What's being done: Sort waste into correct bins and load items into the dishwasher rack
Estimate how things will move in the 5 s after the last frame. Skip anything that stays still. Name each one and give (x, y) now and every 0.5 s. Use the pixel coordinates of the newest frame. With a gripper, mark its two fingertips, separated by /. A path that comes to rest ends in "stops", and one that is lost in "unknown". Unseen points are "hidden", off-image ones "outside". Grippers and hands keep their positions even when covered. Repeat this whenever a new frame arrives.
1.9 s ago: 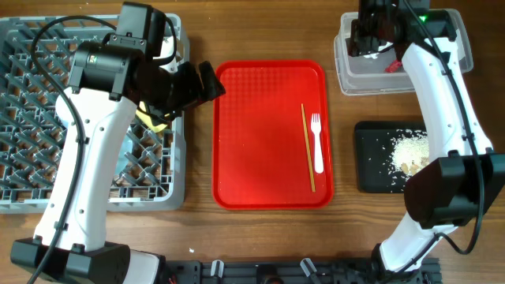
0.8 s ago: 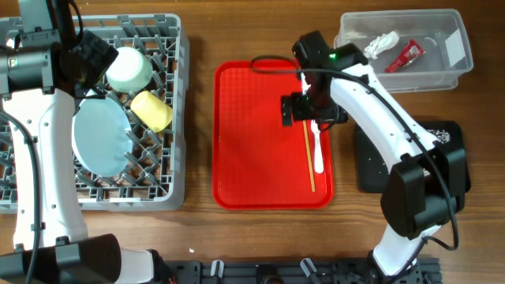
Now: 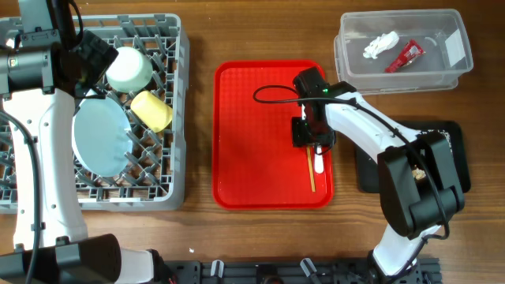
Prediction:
wooden chopstick: (308, 148) (297, 147) (232, 139) (166, 132) (166, 143) (170, 150) stops
white plastic fork: (317, 143) (317, 143) (317, 143) (317, 143) (317, 143) (317, 143) (317, 143) (317, 143) (312, 143) (280, 112) (162, 135)
robot's right gripper: (297, 143)/(312, 143) (306, 146)/(307, 146) (251, 83)/(251, 83) (158, 129)/(159, 129) (161, 132)/(172, 132) (219, 92)/(258, 95) (299, 134)/(328, 134) (302, 140)/(322, 139) (310, 142)/(315, 142) (288, 113)/(289, 114) (160, 130)/(162, 130)

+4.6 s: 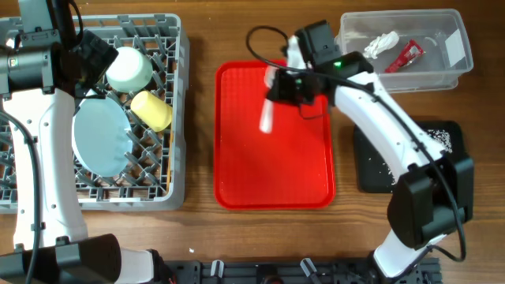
white plastic fork: (269, 100) (158, 148) (159, 153) (160, 159) (162, 164) stops
robot's left gripper: (73, 95)/(102, 56) (73, 95)/(102, 56) (73, 95)/(102, 56) (73, 95)/(102, 56) (73, 95)/(102, 56) (73, 94)/(102, 56) (73, 95)/(102, 56) (73, 95)/(102, 56) (73, 95)/(102, 56) (73, 95)/(102, 56) (93, 116)/(126, 83)
robot's right gripper: (261, 93)/(263, 93) (155, 143)/(159, 143) (172, 121)/(195, 122) (317, 128)/(362, 136) (314, 141)/(359, 146) (318, 121)/(360, 119) (353, 141)/(388, 142) (357, 145)/(392, 144) (357, 146)/(397, 142) stops

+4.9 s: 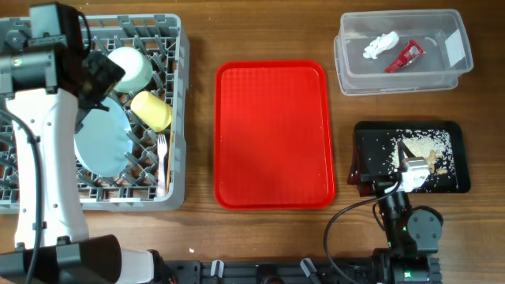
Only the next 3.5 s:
robot's left gripper: (80, 116)/(111, 80) (128, 165)/(162, 138) (136, 179)/(164, 159) (137, 156)/(172, 150) (134, 149)/(173, 148) stops

